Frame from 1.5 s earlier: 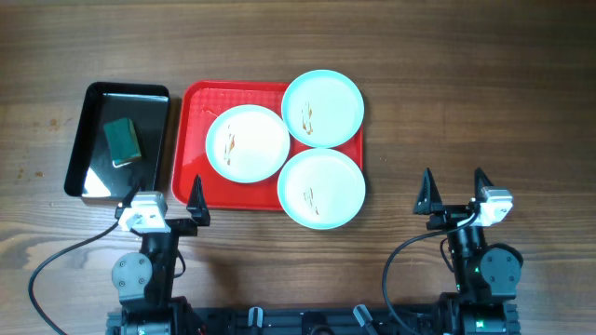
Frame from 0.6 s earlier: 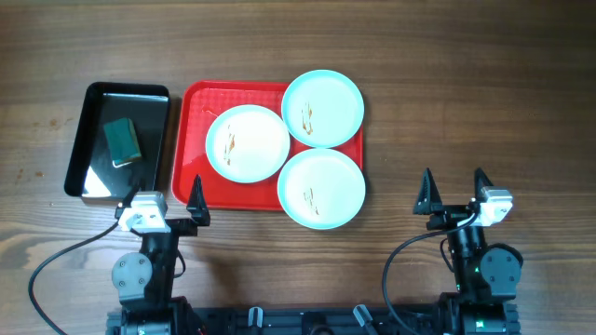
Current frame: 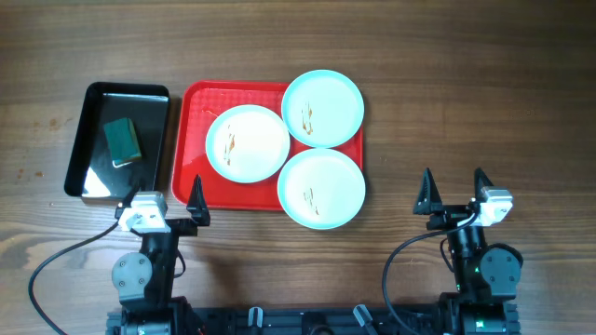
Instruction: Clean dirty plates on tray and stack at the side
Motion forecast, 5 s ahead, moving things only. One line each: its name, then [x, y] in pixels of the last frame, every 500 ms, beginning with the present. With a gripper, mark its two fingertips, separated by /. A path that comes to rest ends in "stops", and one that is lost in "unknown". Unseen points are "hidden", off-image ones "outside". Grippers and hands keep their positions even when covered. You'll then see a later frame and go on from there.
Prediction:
robot's left gripper: [146, 177]/[196, 177] [146, 177]/[196, 177] [146, 177]/[196, 177] [146, 177]/[196, 177] [146, 177]/[196, 177] [146, 177]/[196, 177] [146, 177]/[196, 177] [145, 171]/[195, 171] [133, 137]/[184, 130] [149, 130]/[195, 118] [97, 147]/[146, 122]
robot's right gripper: [427, 170]/[475, 170] [427, 170]/[475, 170] [427, 170]/[475, 170] [427, 170]/[475, 170] [427, 170]/[475, 170] [427, 170]/[475, 170] [429, 169]/[477, 170] [422, 169]/[471, 163] [422, 132]/[473, 123] [407, 110]/[452, 106] [326, 103]/[367, 102]

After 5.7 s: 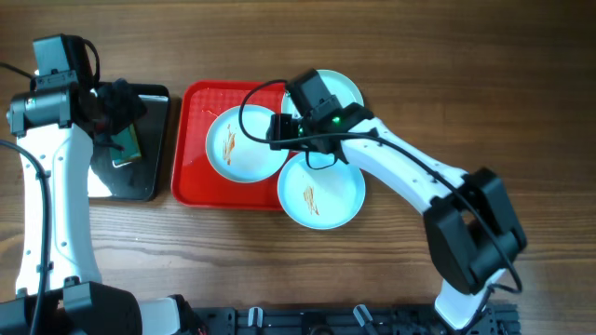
green sponge: [122, 142] [122, 142] [122, 142] [122, 144] [127, 145] [136, 144] [167, 127] [178, 119] [179, 119] [189, 122] [197, 140]
light blue plate: [248, 143] [248, 143] [248, 143] [248, 143] [248, 143] [248, 143] [247, 143] [240, 142] [229, 142] [223, 142] [221, 142]
robot's left gripper: [92, 137]/[135, 106] [98, 132]/[141, 110] [109, 139]/[147, 126] [118, 142]/[144, 132] [132, 137]/[132, 137] [140, 136]/[140, 136] [172, 127]/[173, 127] [182, 107]/[182, 107] [181, 105]/[181, 105] [191, 106]/[191, 106] [208, 136]/[208, 136]
robot's right gripper: [268, 135]/[293, 137] [263, 139]/[300, 135] [261, 139]/[300, 135] [261, 139]/[299, 135] [262, 139]/[298, 135] [264, 140]/[298, 136] [265, 143]/[298, 140] [273, 149]/[286, 149] [258, 148]/[273, 148] [259, 143]/[264, 143] [260, 143]/[263, 143]

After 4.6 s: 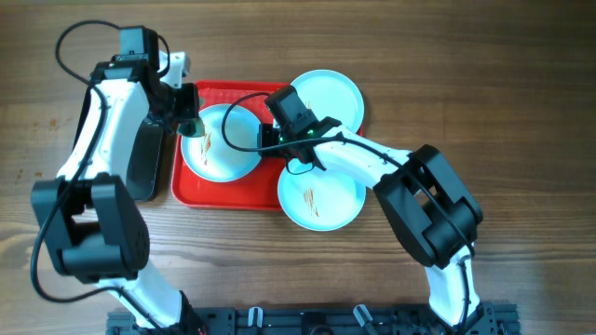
green sponge: [192, 123] [198, 144] [198, 143] [205, 146] [212, 149] [216, 143] [222, 136] [219, 143] [211, 158] [207, 162] [218, 142]
robot's left gripper: [196, 112]/[197, 112] [206, 137]/[206, 137] [205, 136]/[205, 136] [205, 136]/[206, 136] [219, 139]/[220, 139] [213, 154]/[213, 154] [226, 123]/[226, 123] [224, 129]/[225, 129] [211, 145]/[211, 145] [212, 157]/[212, 157] [216, 132]/[216, 132]

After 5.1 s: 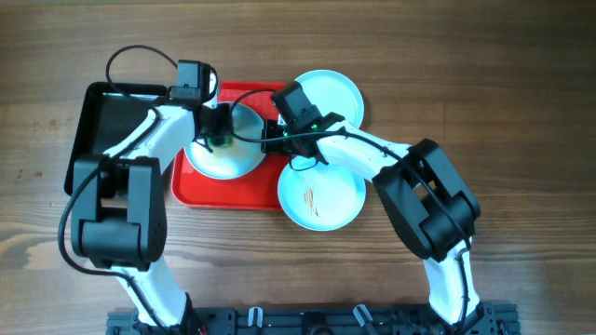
green sponge: [221, 137] [236, 157] [218, 147] [222, 150] [215, 160] [219, 149] [217, 167] [223, 155] [222, 154] [220, 158] [214, 154]
light blue plate: [225, 140] [224, 151] [224, 146] [224, 147] [225, 153] [225, 151] [224, 159] [224, 154] stops
robot's left gripper: [223, 124]/[223, 124] [236, 152]/[237, 151] [210, 134]/[210, 134] [238, 151]/[238, 151] [209, 145]/[210, 145] [228, 135]/[228, 135] [215, 165]/[215, 165] [229, 135]/[229, 135] [210, 161]/[210, 161] [224, 129]/[225, 129] [224, 148]/[224, 148]

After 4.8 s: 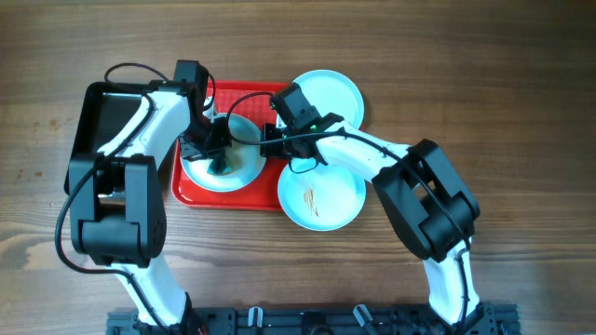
green sponge: [221, 161] [205, 143] [189, 125] [181, 118] stops
light blue plate: [223, 153] [225, 153] [227, 153] [232, 153] [251, 139] [259, 121] [255, 104] [252, 118] [252, 127] [266, 122] [287, 112]
robot's left gripper: [223, 154]/[223, 154] [224, 145]/[225, 145] [186, 108]/[186, 108] [183, 109]/[183, 109] [182, 106]/[182, 106] [182, 106]/[182, 106] [182, 106]/[182, 106] [182, 106]/[182, 106] [182, 106]/[182, 106] [182, 106]/[182, 106] [183, 101]/[184, 100]
robot's right gripper: [263, 147]/[264, 147] [268, 148]/[268, 148] [265, 147]/[270, 147] [268, 149]/[268, 149] [287, 120]/[287, 120] [297, 112]/[297, 111] [287, 96]/[287, 96] [284, 101]/[285, 101] [282, 110]/[283, 110] [306, 107]/[307, 107] [330, 105]/[331, 105]

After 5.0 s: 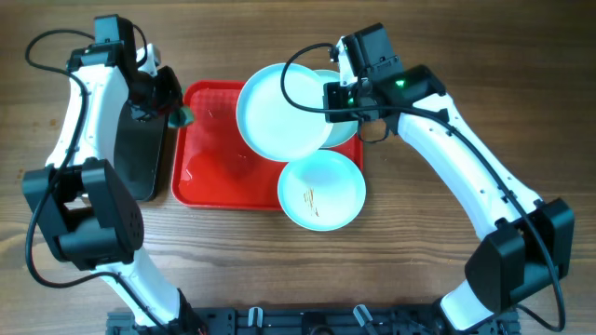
green sponge: [181, 114] [196, 112] [207, 111] [207, 111] [207, 111] [207, 111] [207, 111] [207, 111] [207, 113] [205, 112] [199, 109]
light blue plate: [287, 112] [293, 109] [322, 104] [394, 97] [430, 127] [427, 131] stops
light blue plate: [321, 190] [321, 190] [321, 190] [321, 190] [321, 190] [321, 190] [321, 190] [321, 192] [305, 190] [268, 170] [242, 150]
robot's left gripper: [183, 103]/[183, 102] [209, 101]/[210, 101] [209, 101]/[210, 101] [209, 101]/[210, 101] [209, 101]/[210, 101] [209, 101]/[210, 101] [209, 101]/[210, 101] [209, 101]/[210, 101] [209, 103]/[210, 103] [209, 104]/[209, 104] [201, 96]/[201, 96]
robot's right gripper: [330, 104]/[330, 104] [341, 106]/[342, 106] [345, 107]/[346, 107] [439, 114]/[439, 114] [467, 144]/[471, 147] [425, 135]/[445, 146] [352, 184]/[373, 186] [357, 198]/[368, 199] [360, 203]/[360, 203] [305, 155]/[305, 155] [277, 156]/[283, 157]

